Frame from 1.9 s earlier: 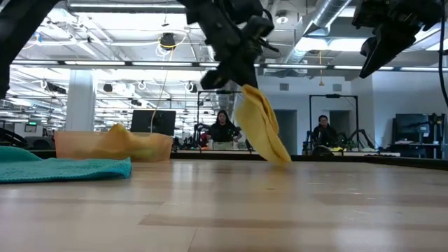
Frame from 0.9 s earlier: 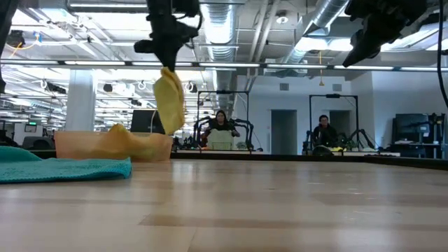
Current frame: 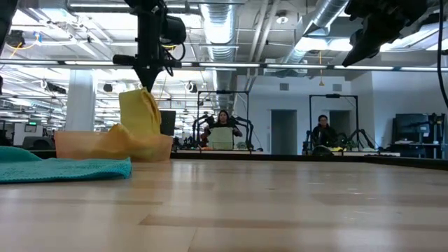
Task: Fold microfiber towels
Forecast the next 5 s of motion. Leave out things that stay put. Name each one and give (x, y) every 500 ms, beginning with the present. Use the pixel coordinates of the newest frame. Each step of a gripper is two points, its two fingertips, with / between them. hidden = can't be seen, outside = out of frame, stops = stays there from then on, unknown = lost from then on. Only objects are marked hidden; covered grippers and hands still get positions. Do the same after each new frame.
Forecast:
yellow microfiber towel: (141, 117) (133, 123) (125, 129) (120, 133) (118, 135) stops
teal microfiber towel: (50, 167) (50, 167) (50, 167) (50, 167) (50, 167) (50, 167) (50, 167) (51, 167) (62, 169) (106, 174) (116, 175)
robot's left gripper: (148, 93)/(148, 93) (138, 102)/(138, 102) (126, 110)/(132, 111) (126, 94)/(136, 97) (141, 71)/(151, 71) (91, 87)/(105, 90) (95, 151)/(111, 152) (104, 155)/(118, 156) (106, 171)/(119, 172) (211, 171)/(226, 161) (211, 94)/(221, 82)

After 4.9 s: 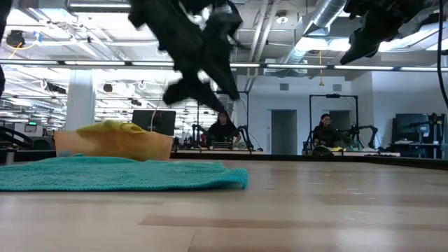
teal microfiber towel: (116, 175) (116, 175) (116, 175) (116, 175) (116, 175) (116, 175) (116, 175) (126, 167) (135, 160) stops
robot's left gripper: (226, 113)/(238, 101) (122, 58)/(129, 45) outside outside outside outside outside outside outside outside outside
robot's right gripper: (346, 58)/(341, 63) (323, 48)/(315, 55) (286, 60)/(275, 66) (274, 98)/(252, 101) (265, 152)/(236, 149) (245, 186)/(220, 177) (240, 188)/(225, 182) (239, 142)/(238, 142) (230, 120)/(229, 120) stops

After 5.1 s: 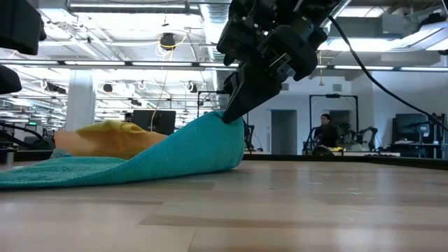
teal microfiber towel: (137, 159) (130, 155) (125, 151) (129, 144) (137, 140) (145, 141) (145, 144) (144, 148) (139, 160) stops
robot's left gripper: outside outside outside outside (41, 110)/(41, 110) (57, 118)/(58, 118) (48, 121)/(48, 121) (47, 128)/(47, 128) (60, 126)/(66, 133) (68, 129)/(73, 137) (80, 147)/(86, 153)
robot's right gripper: (227, 121)/(227, 121) (231, 123)/(230, 123) (231, 114)/(231, 115) (219, 108)/(219, 108) (209, 105)/(209, 105) (211, 106)/(211, 106) (207, 102)/(207, 102) (202, 124)/(202, 124) (200, 122)/(198, 119) (226, 99)/(225, 97) (238, 82)/(236, 83)

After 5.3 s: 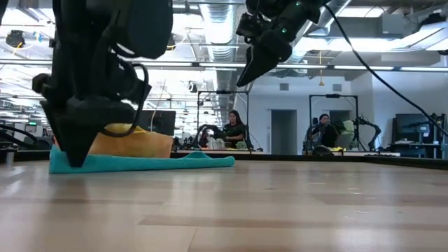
teal microfiber towel: (137, 162) (136, 160) (136, 158) (158, 151) (175, 146) (194, 146) (214, 146) (217, 149) (217, 153) stops
robot's left gripper: (68, 156)/(73, 163) (63, 169)/(65, 172) (90, 147)/(90, 147) (153, 131)/(153, 131) (177, 120)/(177, 120) (210, 117)/(210, 117) (217, 122)/(217, 122) (227, 129)/(227, 130) (224, 127)/(226, 133) (211, 133)/(214, 133) (206, 149)/(209, 149)
robot's right gripper: (242, 84)/(239, 85) (242, 78)/(238, 79) (261, 46)/(257, 49) (275, 43)/(270, 47) (276, 45)/(271, 48) (276, 44)/(271, 49) (276, 44)/(271, 48) (277, 45)/(272, 49) (281, 47)/(275, 51) stops

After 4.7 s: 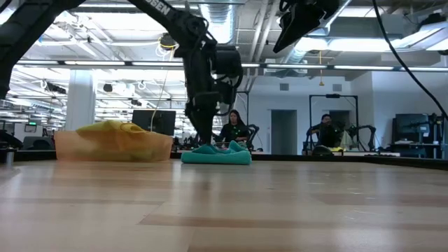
teal microfiber towel: (216, 155) (216, 155) (216, 156) (216, 156) (216, 156) (216, 156) (216, 152) (207, 137) (184, 110) (155, 95) (135, 103)
robot's left gripper: (205, 142)/(208, 142) (210, 144)/(213, 147) (202, 130)/(205, 132) (201, 139)/(200, 140) (206, 147)/(206, 150) (209, 160)/(209, 164) (207, 164)/(207, 164) (210, 124)/(210, 124) (192, 86)/(192, 87) (149, 74)/(149, 74) (135, 87)/(135, 87)

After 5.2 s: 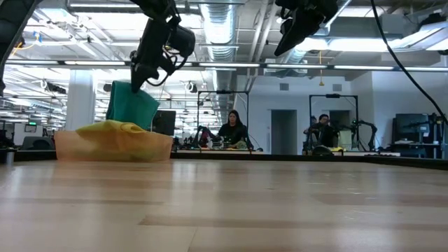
teal microfiber towel: (132, 107) (138, 115) (136, 115) (136, 118) (137, 120) (135, 123) stops
robot's left gripper: (134, 92)/(134, 92) (141, 101)/(141, 101) (139, 102)/(140, 102) (136, 101)/(139, 101) (143, 90)/(146, 91) (136, 121)/(140, 124) (144, 101)/(149, 102) (171, 48)/(172, 48) (164, 40)/(164, 40) (144, 45)/(144, 45) (125, 57)/(125, 57)
robot's right gripper: (282, 50)/(276, 55) (282, 50)/(276, 55) (282, 50)/(276, 55) (282, 50)/(276, 55) (283, 51)/(278, 56) (282, 52)/(278, 56) (286, 46)/(282, 50) (321, 8)/(321, 8) outside (365, 5)/(365, 5) (357, 34)/(357, 35)

